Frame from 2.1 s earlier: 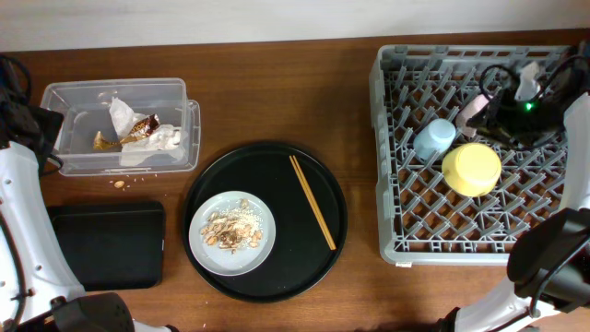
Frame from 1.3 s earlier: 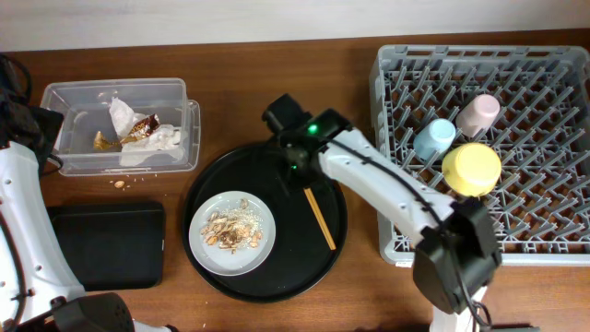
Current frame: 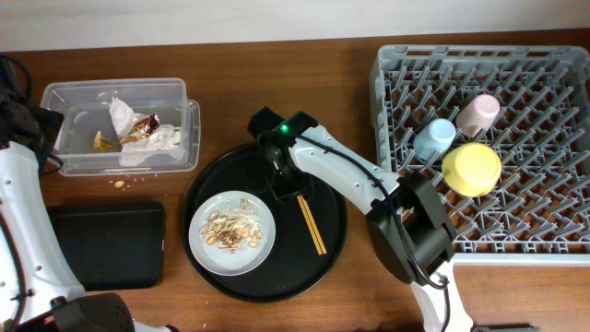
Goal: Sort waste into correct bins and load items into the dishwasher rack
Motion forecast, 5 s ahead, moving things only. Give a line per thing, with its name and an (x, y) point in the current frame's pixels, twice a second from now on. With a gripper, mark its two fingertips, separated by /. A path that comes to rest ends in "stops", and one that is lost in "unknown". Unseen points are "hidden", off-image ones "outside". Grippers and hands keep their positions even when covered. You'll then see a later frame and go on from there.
wooden chopstick: (308, 206) (308, 206) (313, 204) (320, 156) (407, 121) (393, 120) stops
wooden chopstick: (303, 207) (303, 207) (295, 209) (309, 207) (309, 207) (309, 207) (309, 207) (309, 209) (341, 149) (400, 107) (393, 117)
robot's right gripper: (288, 197)/(302, 191) (286, 205)/(299, 199) (288, 204)/(298, 199) (315, 142)/(315, 142) (406, 110)/(407, 110) (374, 124)/(395, 124) (307, 191)/(315, 188) (304, 209)/(312, 207) (359, 114)/(359, 114) (398, 97)/(412, 97) (414, 135)/(435, 138)

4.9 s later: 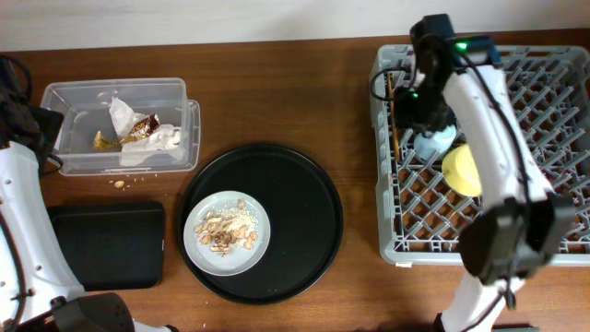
small white plate: (227, 233) (227, 233) (227, 233) (227, 233) (227, 233) (227, 233) (226, 233) (220, 230) (191, 218) (118, 213) (111, 216)
food scraps: (226, 229) (226, 229) (226, 229) (226, 229) (226, 229) (226, 229) (225, 228) (219, 227) (189, 218) (118, 221) (104, 234)
robot's left gripper: (22, 188)/(41, 134) (22, 187)/(41, 134) (22, 187)/(41, 134) (102, 179)/(130, 133) (272, 223)/(298, 221) (257, 230)/(276, 226) (266, 229)/(272, 228) (265, 230)/(265, 230) (243, 205)/(243, 205) (148, 177)/(148, 177) (119, 177)/(119, 177)
robot's right gripper: (400, 126)/(420, 128) (488, 163)/(543, 186) (502, 162)/(554, 190) stops

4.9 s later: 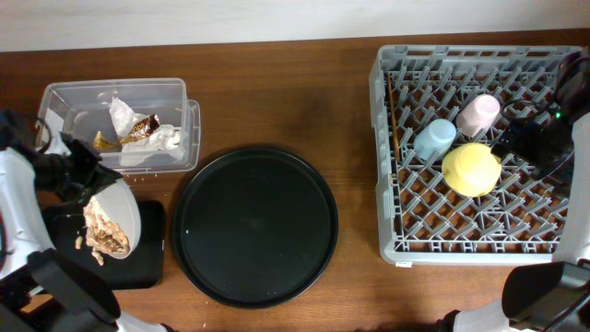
small white plate: (112, 216) (107, 219) (103, 221) (175, 212) (236, 207) (253, 216) (271, 226) (271, 226) (271, 226) (271, 225) (345, 154)
food scraps: (103, 232) (107, 240) (111, 248) stops
robot's left gripper: (124, 175)/(124, 175) (106, 181)/(106, 181) (78, 194)/(78, 194) (95, 187)/(95, 187) (264, 202)/(264, 202) (305, 223)/(312, 223) (211, 178)/(252, 163) (85, 221)/(122, 175) stops
robot's right gripper: (501, 162)/(553, 190) (501, 162)/(553, 190) (501, 162)/(553, 190) (501, 162)/(553, 190) (501, 161)/(553, 190) (501, 161)/(553, 190) (500, 158)/(550, 186) (356, 178)/(398, 185) (297, 211)/(328, 209) (311, 222)/(312, 222) (383, 149)/(383, 149)

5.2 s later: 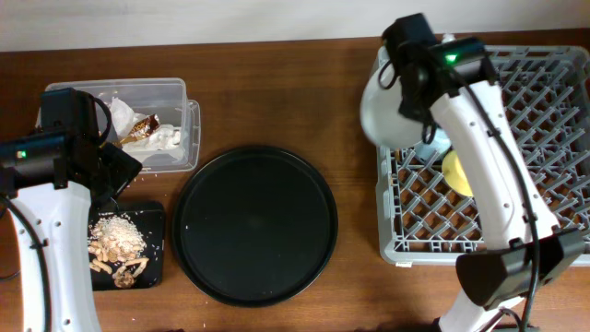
small white plate: (395, 106) (406, 83) stops
robot's left gripper: (85, 221)/(123, 176) (85, 221)/(123, 176) (85, 221)/(123, 176) (85, 221)/(123, 176) (85, 221)/(123, 176) (85, 221)/(123, 176) (85, 221)/(123, 176) (85, 221)/(123, 176) (85, 221)/(123, 176) (85, 221)/(123, 176) (101, 239)/(140, 194)
robot's right gripper: (445, 113)/(445, 113) (453, 89)/(453, 89) (411, 100)/(437, 107) (418, 161)/(478, 178) (377, 208)/(435, 211) (360, 193)/(404, 185) (390, 207)/(432, 196) (415, 201)/(462, 199) (419, 201)/(469, 198) stops

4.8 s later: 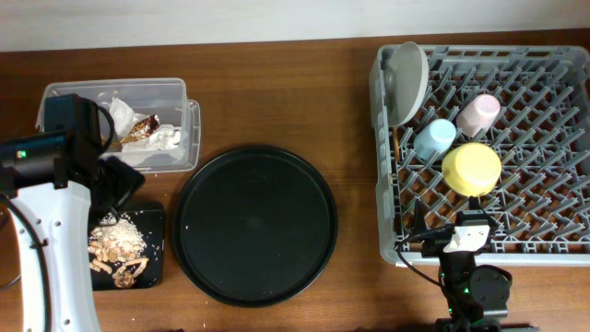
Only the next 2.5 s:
robot's left gripper: (87, 235)/(126, 190) (137, 262)/(175, 226) (149, 210)/(194, 201) (152, 211)/(202, 212) stops

